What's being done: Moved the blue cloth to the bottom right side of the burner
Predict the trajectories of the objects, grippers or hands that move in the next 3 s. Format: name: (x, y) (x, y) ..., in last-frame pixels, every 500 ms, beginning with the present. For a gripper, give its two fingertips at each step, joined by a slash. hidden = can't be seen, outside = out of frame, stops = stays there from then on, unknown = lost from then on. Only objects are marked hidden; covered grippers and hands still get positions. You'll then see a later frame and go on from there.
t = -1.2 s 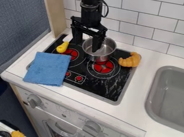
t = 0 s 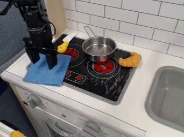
blue cloth: (48, 69) (48, 69) (48, 69) (57, 71) (87, 84) (113, 96) (110, 92)
black robot gripper: (35, 62)/(51, 68) (38, 57)/(54, 63) (40, 60)/(56, 65) (51, 61)/(67, 67) (82, 73)/(100, 81) (108, 83)/(128, 93) (102, 75)/(124, 83)

